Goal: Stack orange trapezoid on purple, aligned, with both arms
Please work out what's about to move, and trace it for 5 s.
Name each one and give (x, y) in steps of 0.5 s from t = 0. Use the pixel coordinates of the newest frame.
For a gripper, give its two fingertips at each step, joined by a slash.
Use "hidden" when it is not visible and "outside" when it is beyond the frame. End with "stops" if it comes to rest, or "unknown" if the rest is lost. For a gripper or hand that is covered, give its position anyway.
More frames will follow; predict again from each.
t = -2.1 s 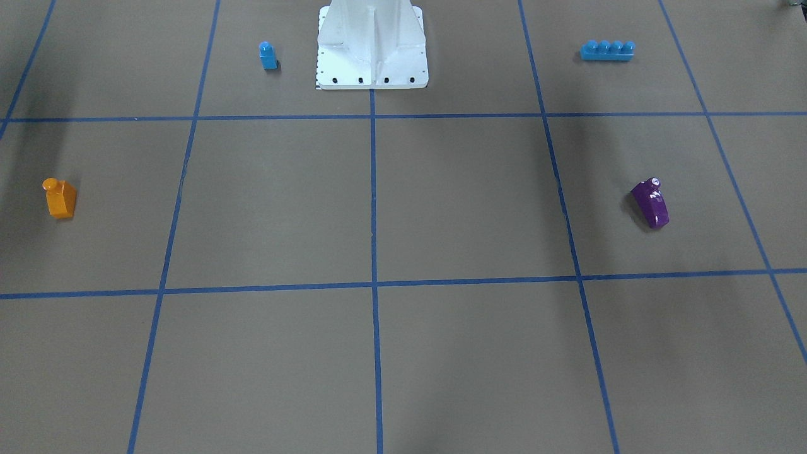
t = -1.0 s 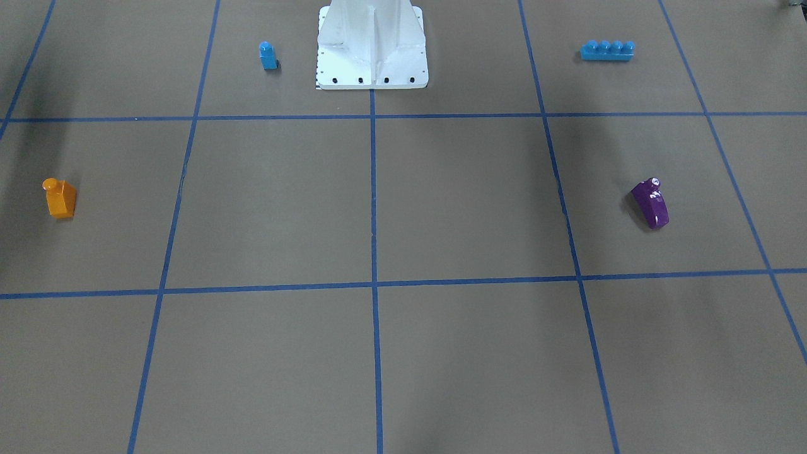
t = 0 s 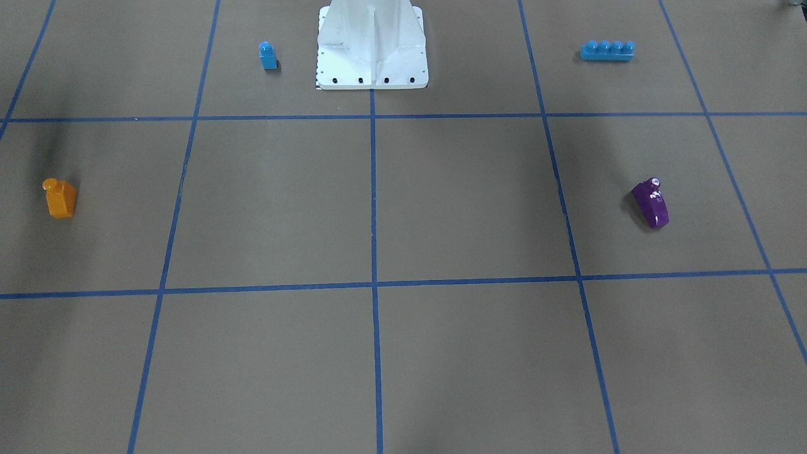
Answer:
purple trapezoid block: (651, 204) (651, 204) (651, 204) (651, 204) (650, 204) (649, 204) (647, 204) (594, 199) (512, 190) (444, 186) (395, 188)
robot's left gripper: outside (788, 204)/(742, 201) (701, 206)/(659, 208) (680, 199)/(640, 200) (663, 201)/(641, 201) (660, 200)/(640, 201) (656, 200)/(641, 200) (639, 198)/(623, 198) (549, 199)/(532, 198) (432, 169)/(415, 168) (381, 177)/(365, 177)

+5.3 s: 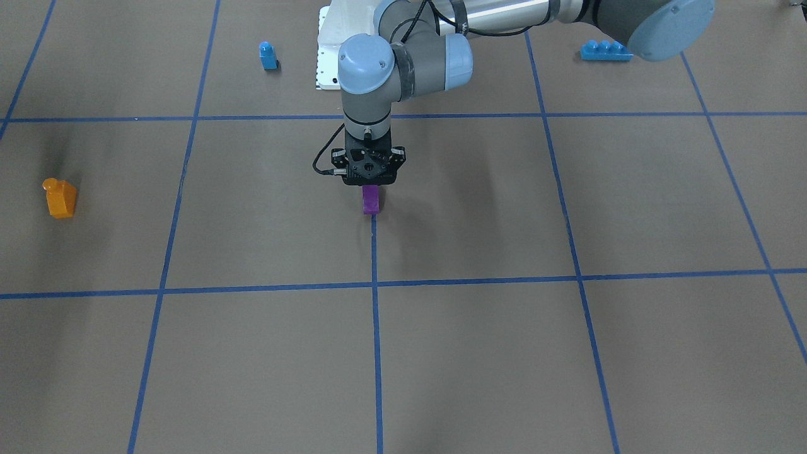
robot's left gripper: (377, 184)/(361, 185) (378, 188)/(362, 188) (378, 188)/(362, 188) (378, 188)/(362, 188) (392, 182)/(351, 182) (492, 162)/(444, 155) (705, 180)/(645, 164) (795, 174)/(733, 153) stops
robot's right gripper: outside outside outside outside outside outside (22, 174)/outside (68, 192)/(21, 200) (71, 198)/(32, 205) (70, 197)/(46, 202) (71, 198)/(55, 201)

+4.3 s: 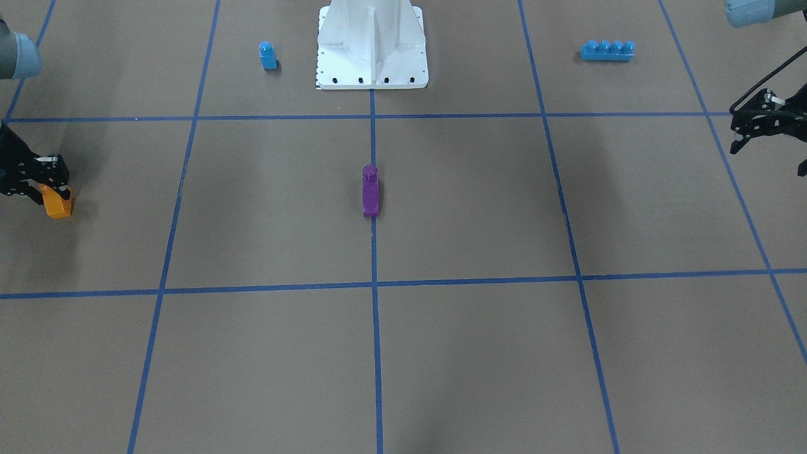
orange trapezoid block: (56, 199) (61, 200) (71, 201) (154, 203) (235, 203) (307, 185) (366, 170) stops
robot's left gripper: (797, 173)/(735, 152) (796, 173)/(734, 153) (797, 172)/(736, 153) outside/(757, 151) outside/(759, 152) outside/(757, 156) stops
robot's right gripper: (69, 197)/(41, 203) (70, 198)/(52, 201) (81, 200)/(64, 203) (129, 212)/(110, 215) (247, 200)/(229, 202) (338, 171)/(319, 173) (378, 170)/(360, 170) stops

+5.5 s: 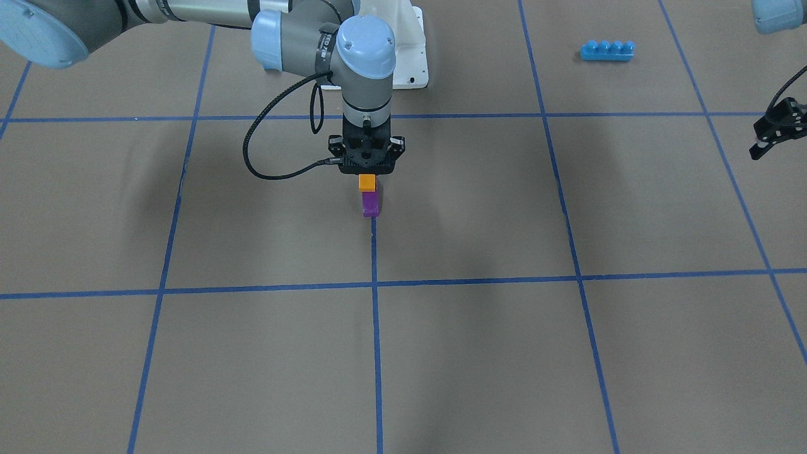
robot's left gripper: outside/(755, 157) outside/(755, 157) outside/(755, 158) outside/(755, 158) outside/(755, 158) outside/(755, 158) outside/(755, 158) outside/(755, 158) outside/(757, 162) (806, 170)/(753, 163) outside/(771, 159)
robot's right gripper: (375, 175)/(359, 175) (376, 176)/(359, 176) (377, 176)/(361, 177) (377, 175)/(361, 176) (376, 175)/(361, 176) (381, 175)/(352, 177) (389, 171)/(345, 175) (343, 193)/(293, 199) (185, 214)/(122, 225) (1, 210)/outside outside

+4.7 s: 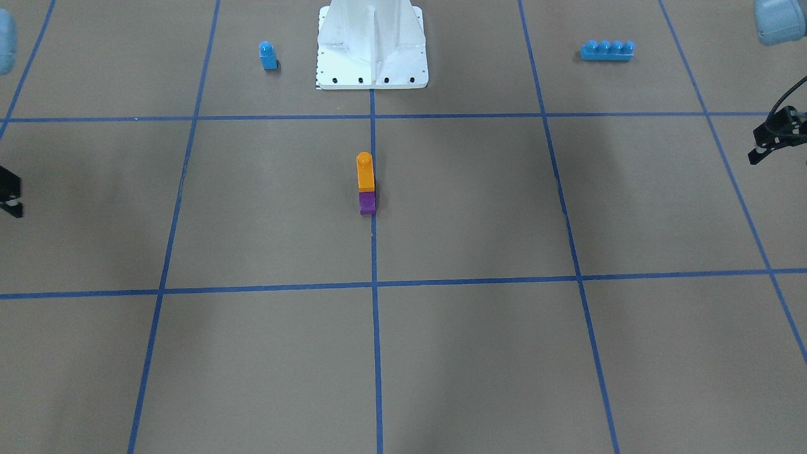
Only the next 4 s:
robot's left gripper: (805, 172)/(753, 164) outside/(794, 152) outside outside stops

